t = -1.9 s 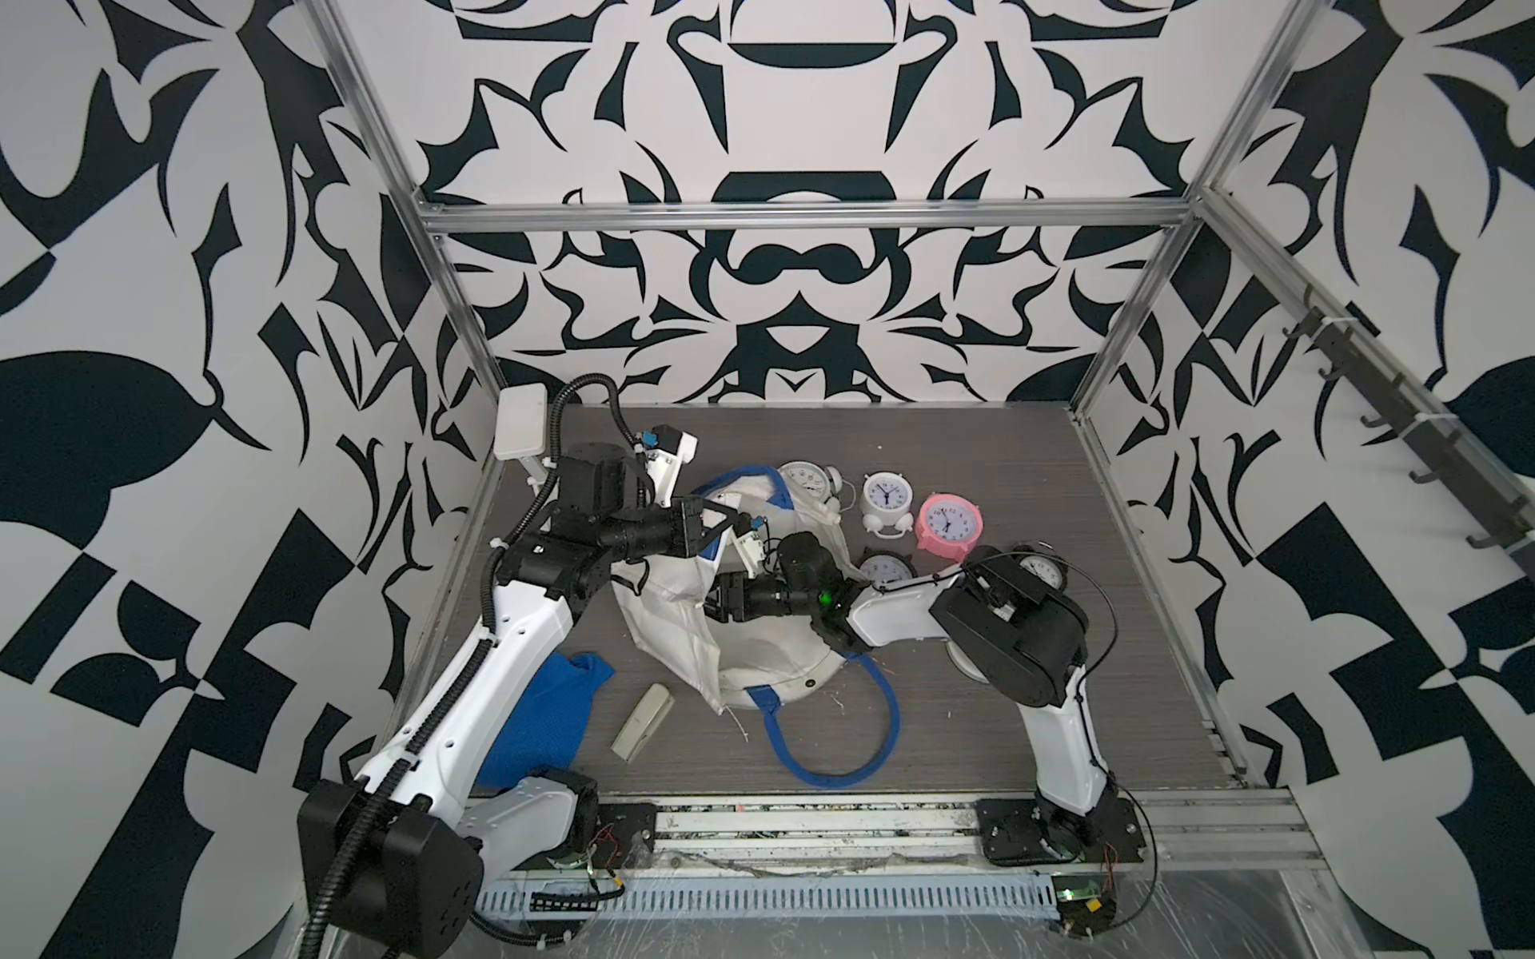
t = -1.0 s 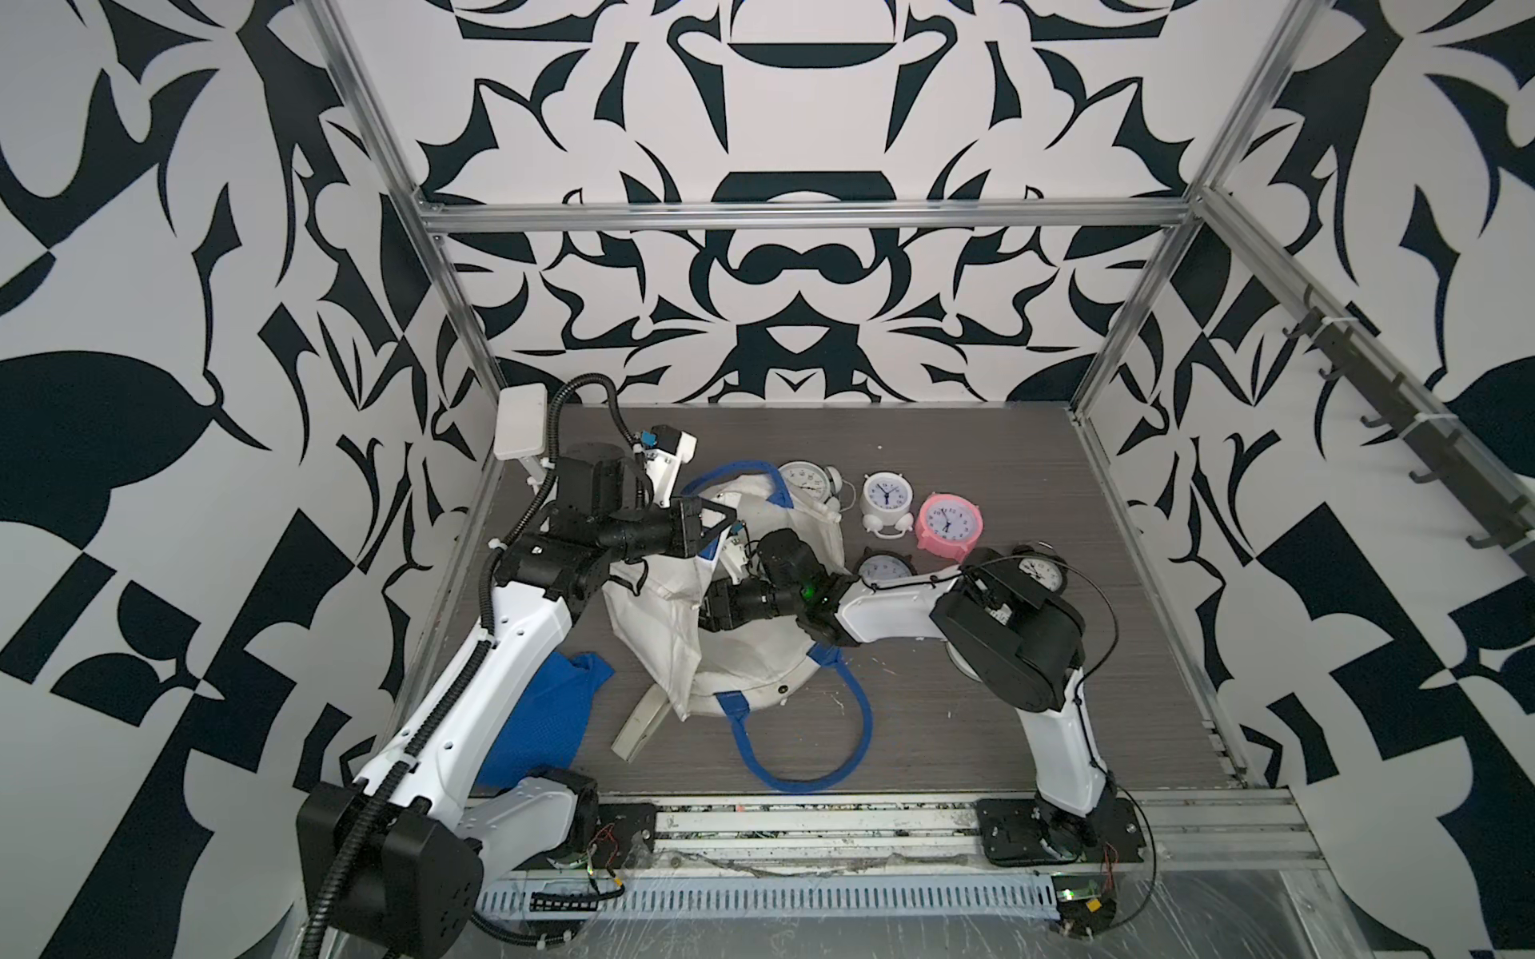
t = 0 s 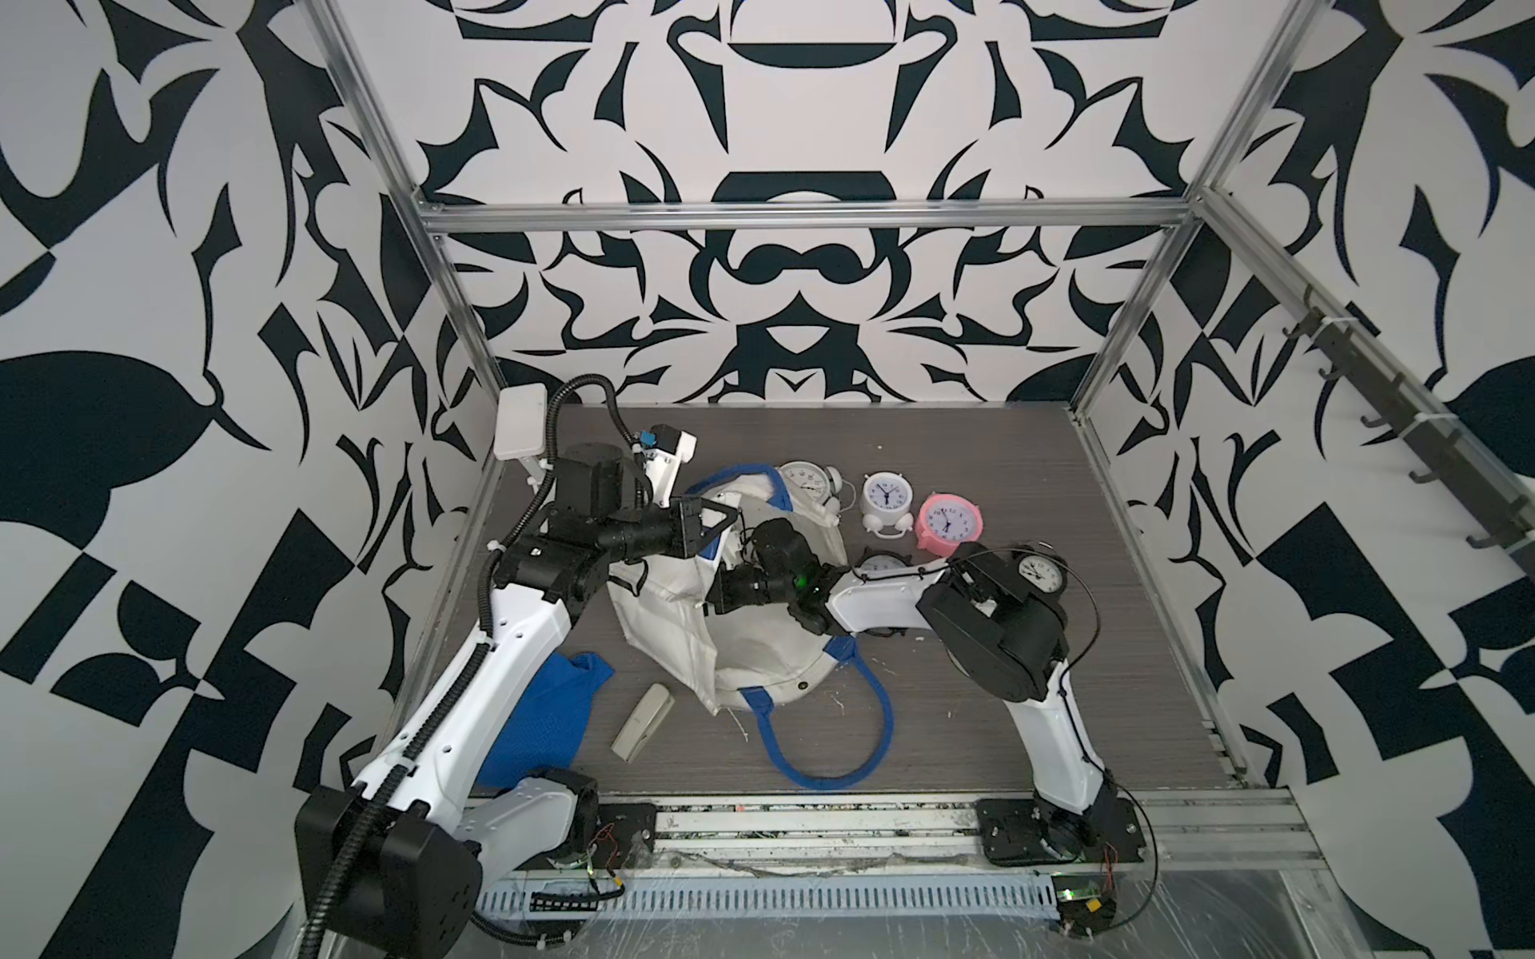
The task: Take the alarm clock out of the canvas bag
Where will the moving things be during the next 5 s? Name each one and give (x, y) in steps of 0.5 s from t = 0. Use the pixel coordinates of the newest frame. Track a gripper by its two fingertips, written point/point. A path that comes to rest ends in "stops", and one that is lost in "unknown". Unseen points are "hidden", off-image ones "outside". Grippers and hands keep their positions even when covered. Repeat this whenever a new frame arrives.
canvas bag with blue handles: (729, 597) (720, 599) (723, 598) (728, 597) (742, 594) (757, 591) (760, 590) (758, 590) (722, 566) (703, 511) (724, 456)
white square alarm clock: hidden hidden hidden hidden hidden hidden hidden hidden hidden (765, 530) (880, 520)
left gripper: (739, 518)/(739, 511) (737, 515)/(737, 508) (739, 514)/(739, 506) (739, 511)/(739, 504) (739, 513)/(739, 505) (739, 515)/(739, 508) (739, 515)/(739, 508) (739, 515)/(739, 508) (712, 487)/(712, 479) (686, 444)/(686, 436) (681, 393)/(681, 384)
right gripper: (693, 611)/(691, 587) (691, 620)/(686, 596) (693, 622)/(689, 598) (697, 623)/(692, 599) (703, 630)/(694, 605) (709, 638)/(695, 612) (711, 640)/(696, 614) (712, 640)/(696, 614) (722, 623)/(703, 597) (775, 563)/(765, 535) (885, 556)/(887, 515)

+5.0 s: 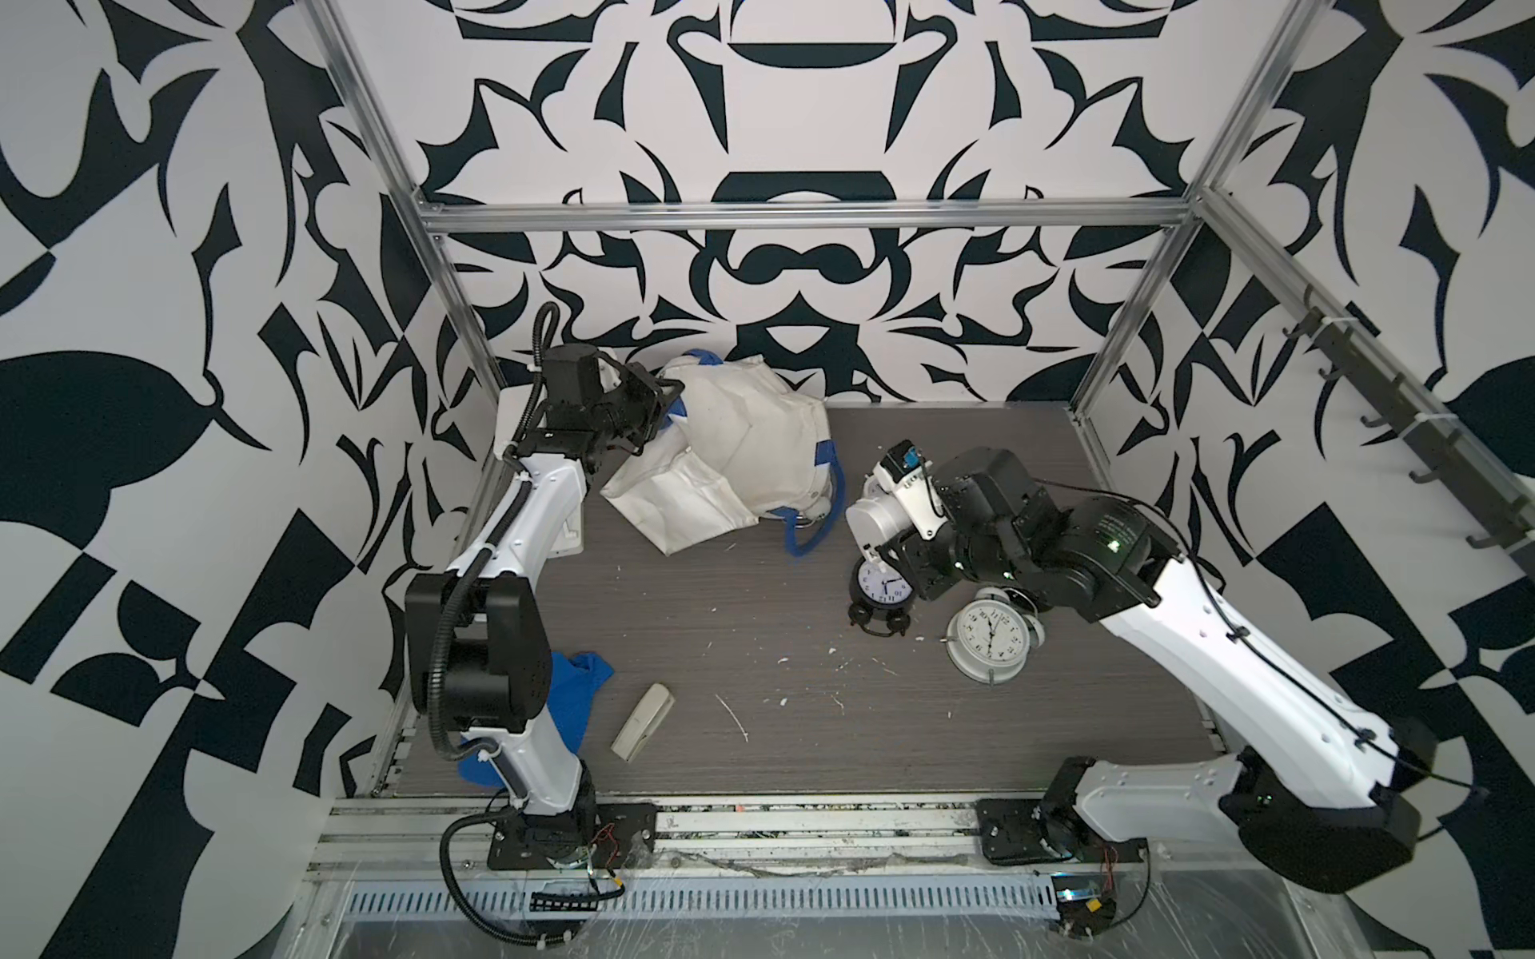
canvas bag with blue handles: (724, 456) (710, 446) (693, 441) (672, 441) (665, 444) stops
white square alarm clock: (880, 520) hidden hidden hidden hidden hidden hidden hidden (815, 597) stops
left gripper: (681, 393)/(681, 384) (660, 384)/(660, 374) (636, 379)/(633, 369) (626, 376)/(621, 367) (597, 397)/(587, 382) (576, 417)/(561, 398) (579, 434)/(565, 416) (590, 471)/(579, 453) (587, 552)/(568, 522) (582, 600)/(554, 566) (589, 609)/(559, 574)
right gripper: (885, 556)/(887, 515) (909, 623)/(904, 587) (868, 631)/(856, 595) (811, 631)/(791, 592) (787, 643)/(769, 603) (771, 652)/(754, 611) (773, 649)/(756, 608) (779, 636)/(764, 595) (844, 613)/(834, 575) (933, 602)/(930, 570) (990, 608)/(995, 577)

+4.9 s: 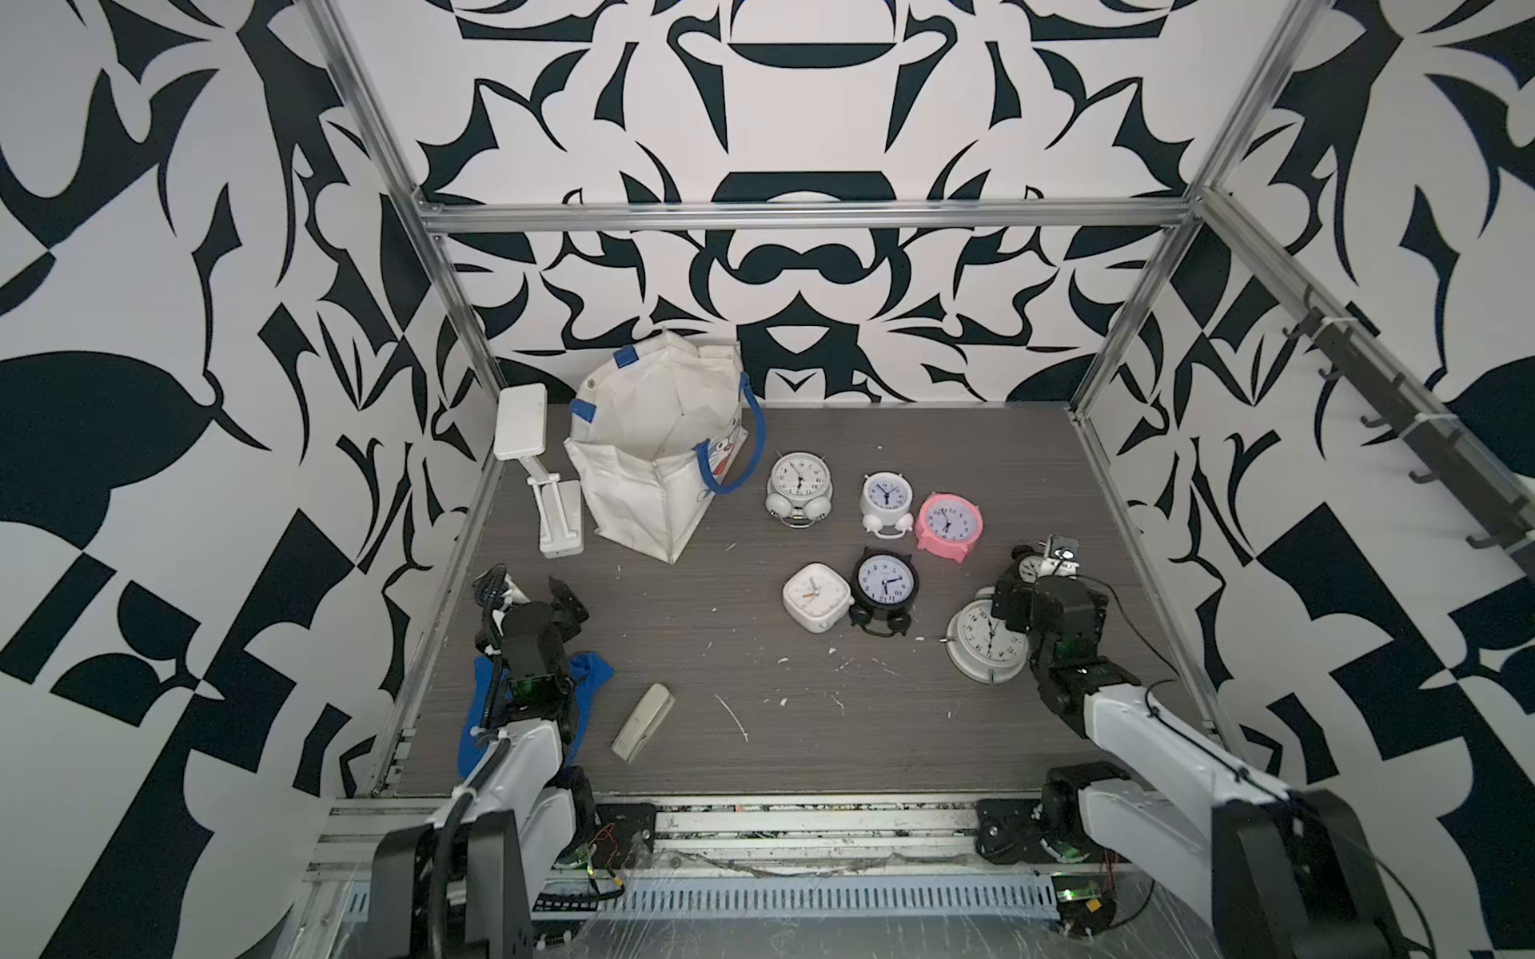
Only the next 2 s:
left gripper: (585, 614)/(554, 578) (602, 592)/(580, 561) (609, 571)/(590, 537) (612, 585)/(590, 554) (614, 568)/(597, 537)
right gripper: (995, 611)/(1000, 580) (969, 595)/(976, 566) (957, 587)/(964, 559) (964, 597)/(971, 568) (959, 585)/(967, 556)

